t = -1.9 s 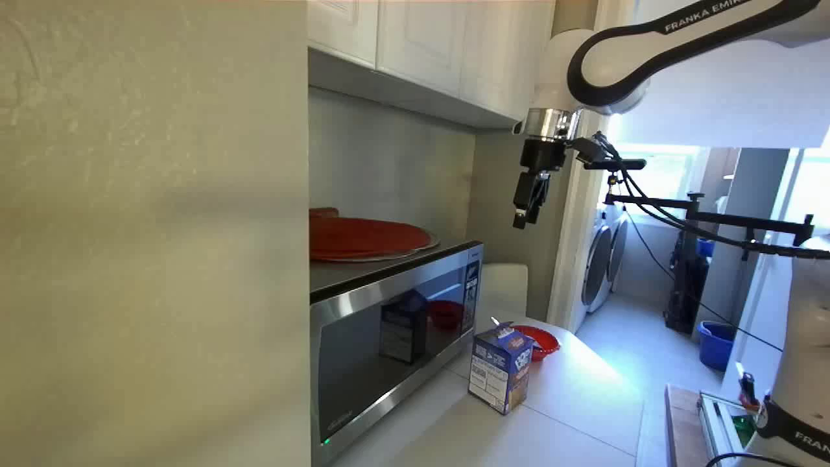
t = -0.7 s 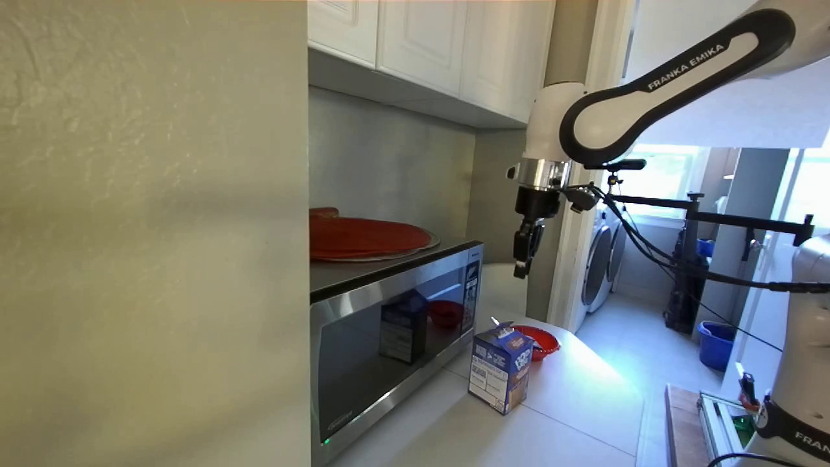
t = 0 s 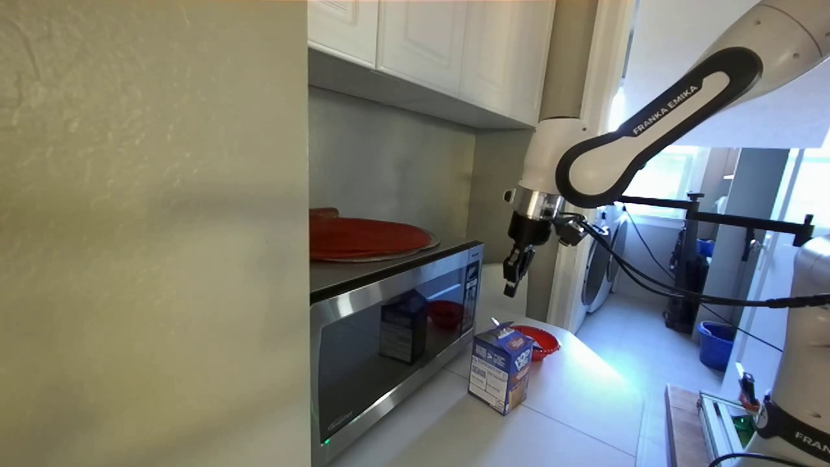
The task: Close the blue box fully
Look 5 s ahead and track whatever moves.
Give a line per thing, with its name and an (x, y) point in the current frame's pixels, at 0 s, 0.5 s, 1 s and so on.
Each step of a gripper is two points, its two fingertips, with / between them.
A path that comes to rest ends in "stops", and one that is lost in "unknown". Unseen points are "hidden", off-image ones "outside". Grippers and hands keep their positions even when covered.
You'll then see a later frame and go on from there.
gripper: (509, 294)/(509, 294) (515, 311)/(515, 311) (515, 319)/(515, 320) (511, 322)/(511, 322) (505, 320)/(505, 320) (500, 326)/(500, 326) (498, 332)/(498, 332) (499, 334)/(499, 335) (500, 336)/(500, 336) (504, 338)/(504, 338) (511, 339)/(511, 339)

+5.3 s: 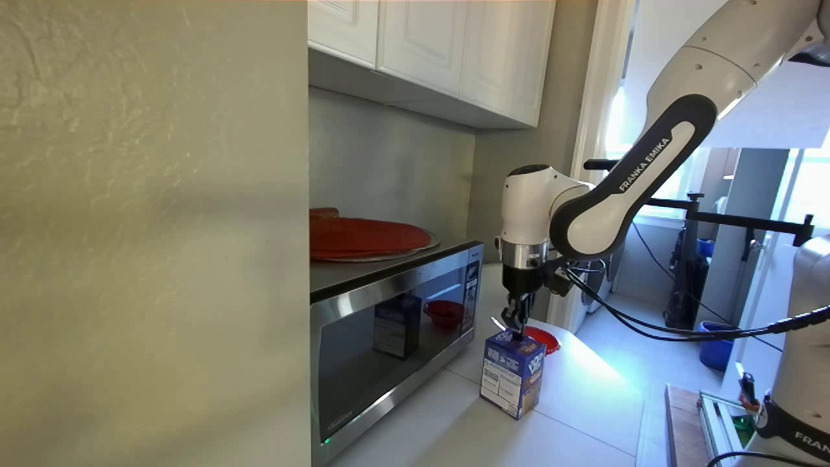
gripper: (517, 338)/(517, 338) (522, 336)/(522, 336) (526, 340)/(526, 340) (522, 344)/(522, 344) (518, 345)/(518, 345) (518, 345)/(517, 345) (508, 339)/(507, 339) (502, 338)/(502, 338) stops

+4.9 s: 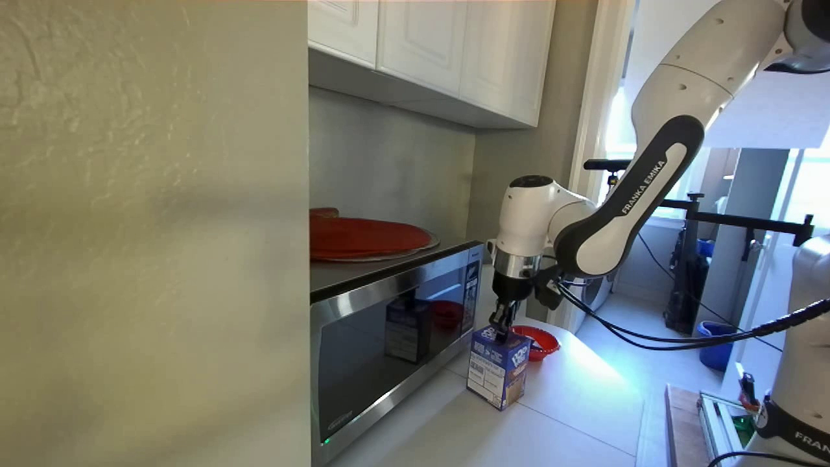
gripper: (500, 339)/(500, 339) (500, 339)/(500, 339) (500, 339)/(500, 339) (500, 340)/(500, 340) (502, 342)/(502, 342) (508, 344)/(508, 345) (516, 346)/(516, 346) (518, 342)/(518, 342) (517, 340)/(517, 340) (512, 340)/(512, 341) (514, 346)/(514, 346)

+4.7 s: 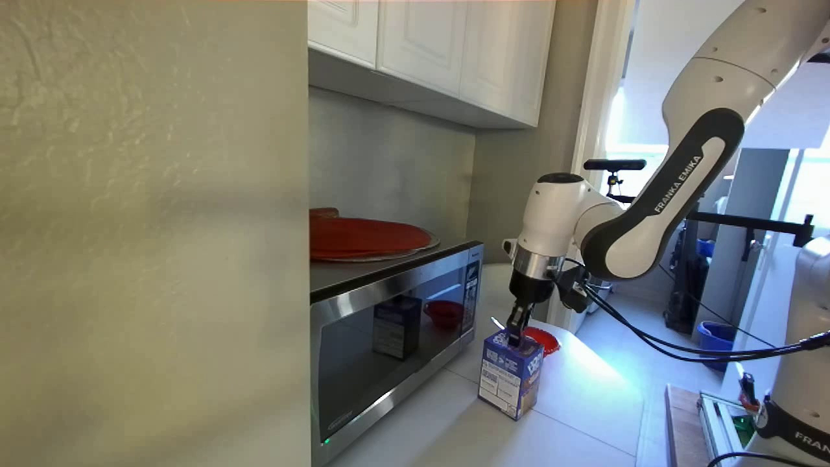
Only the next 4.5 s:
gripper: (512, 343)/(512, 343) (514, 346)/(514, 347) (515, 347)/(515, 347) (513, 347)/(513, 347) (508, 345)/(508, 345) (511, 335)/(511, 335) (527, 320)/(524, 324) (548, 295)/(542, 310) (553, 277)/(544, 295) unknown

